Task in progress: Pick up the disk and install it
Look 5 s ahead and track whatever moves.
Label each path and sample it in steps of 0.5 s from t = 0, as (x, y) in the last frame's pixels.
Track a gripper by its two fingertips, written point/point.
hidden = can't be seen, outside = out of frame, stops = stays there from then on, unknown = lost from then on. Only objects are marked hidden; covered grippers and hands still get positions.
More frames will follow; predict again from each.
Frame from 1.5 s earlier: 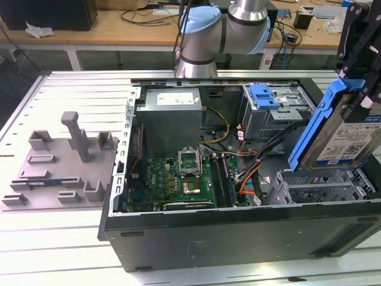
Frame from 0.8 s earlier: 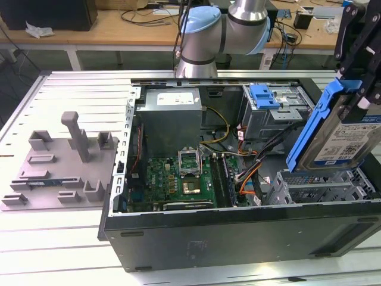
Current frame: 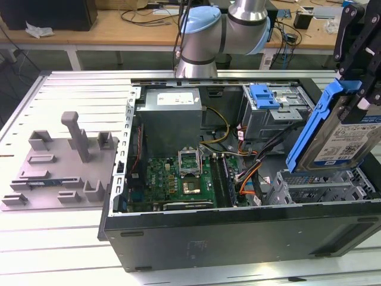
hard disk in blue caddy: (345, 129) (344, 130) (344, 130) (344, 131) (343, 132) (343, 133) (342, 134) stops
gripper: (336, 103)/(347, 117) (336, 103)/(347, 117) (335, 104)/(346, 118) (334, 106)/(345, 120) (334, 107)/(344, 121) (333, 108)/(344, 122) (333, 109)/(343, 123) stops

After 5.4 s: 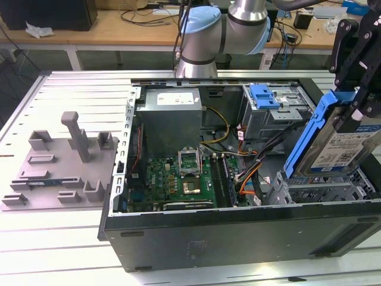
hard disk in blue caddy: (341, 136) (341, 137) (340, 138) (339, 139) (339, 141) (338, 142) (338, 143) (336, 144) (335, 146) (334, 148) (333, 150)
gripper: (332, 112)/(342, 126) (331, 113)/(341, 127) (331, 114)/(341, 128) (330, 115)/(340, 129) (330, 116)/(340, 130) (329, 118)/(339, 132) (328, 119)/(338, 133) (328, 121)/(337, 135) (327, 123)/(336, 137) (325, 125)/(335, 139) (324, 127)/(333, 141)

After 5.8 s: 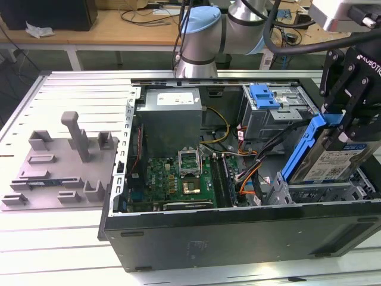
hard disk in blue caddy: (331, 153) (329, 155) (327, 157) (326, 159) (325, 161) (324, 163) (322, 166) (311, 180) (301, 194) stops
gripper: (322, 131)/(331, 145) (320, 134)/(329, 148) (318, 137)/(326, 151) (317, 139)/(325, 153) (315, 142)/(323, 156) (314, 144)/(321, 158) (312, 147)/(320, 161) (311, 144)/(321, 164) stops

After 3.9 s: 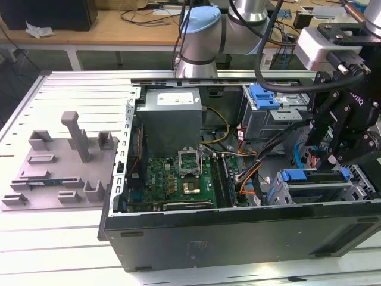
gripper: (310, 144)/(322, 165) (310, 144)/(322, 165) (310, 144)/(322, 165) (309, 141)/(320, 161) (306, 138)/(318, 156) (299, 126)/(310, 141) (303, 121)/(314, 135) (311, 121)/(323, 135) (315, 118)/(328, 132) (324, 117)/(338, 129) (330, 118)/(344, 130)

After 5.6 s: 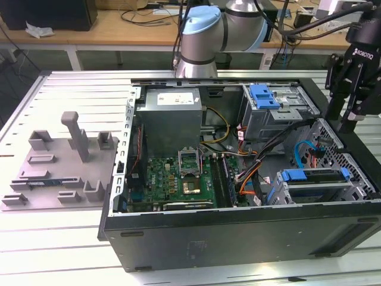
gripper: (330, 119)/(343, 131) (330, 119)/(343, 129) (329, 116)/(342, 124) (328, 118)/(341, 125) (327, 121)/(337, 129) (328, 123)/(339, 130) (328, 127)/(337, 132) (329, 130)/(333, 134) (327, 133)/(331, 136) (325, 136)/(329, 139) (324, 137)/(328, 140)

